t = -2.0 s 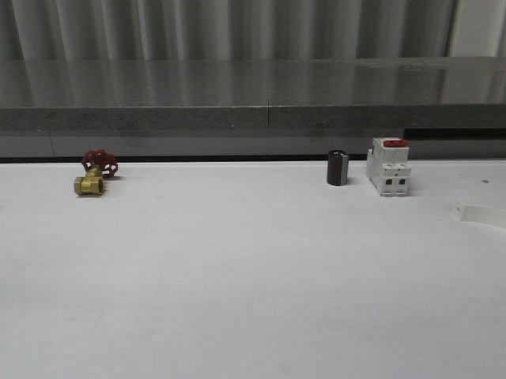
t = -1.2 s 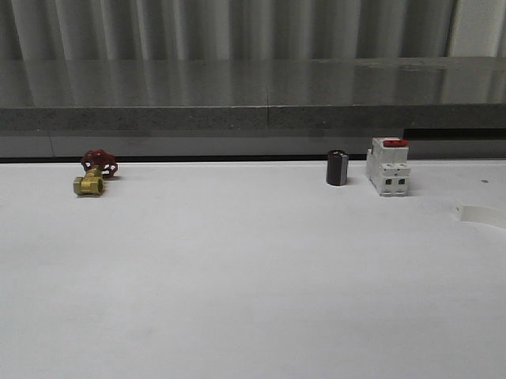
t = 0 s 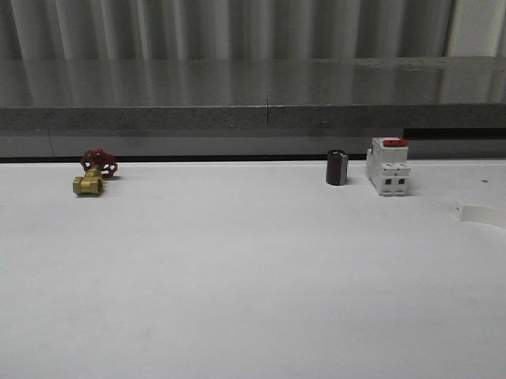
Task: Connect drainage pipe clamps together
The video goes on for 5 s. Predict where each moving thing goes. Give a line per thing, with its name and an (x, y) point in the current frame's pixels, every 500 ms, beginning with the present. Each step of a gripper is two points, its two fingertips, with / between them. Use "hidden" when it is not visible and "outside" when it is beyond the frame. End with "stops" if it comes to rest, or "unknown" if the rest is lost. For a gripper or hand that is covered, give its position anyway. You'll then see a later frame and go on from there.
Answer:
white half-ring pipe clamp: hidden hidden hidden hidden hidden hidden hidden (160, 152) (190, 217) (206, 230) (209, 231)
robot's left gripper: outside outside outside outside outside outside outside (86, 150)/(102, 147) (163, 237)/(178, 236) (177, 234)/(192, 232) (172, 239)/(199, 236)

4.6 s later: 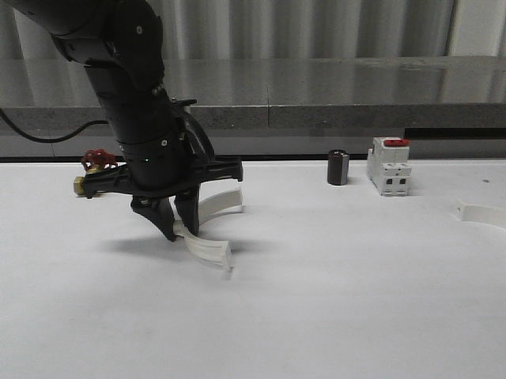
robot's left gripper: (177, 237)/(192, 235) (167, 239)/(208, 234) (145, 182)/(205, 180) outside/(32, 83) outside outside stops

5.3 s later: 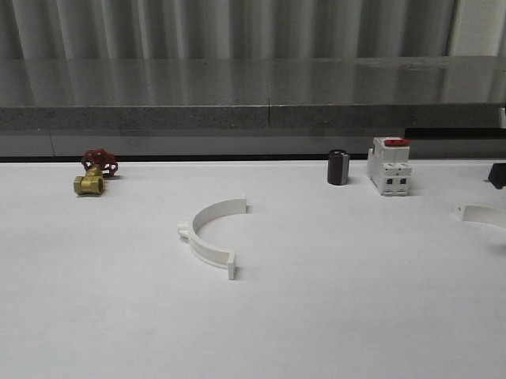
white half-ring pipe clamp: (487, 216) (484, 216) (426, 201) (334, 210) (281, 231) (276, 235) (268, 234) stops
robot's right gripper: outside outside (459, 207)/(479, 210) (344, 194)/(363, 196) (299, 228)/(317, 231) (295, 234)/(313, 236) (285, 236)/(303, 239) (273, 229)/(302, 235) (300, 166)/(330, 170) (487, 69)/outside outside

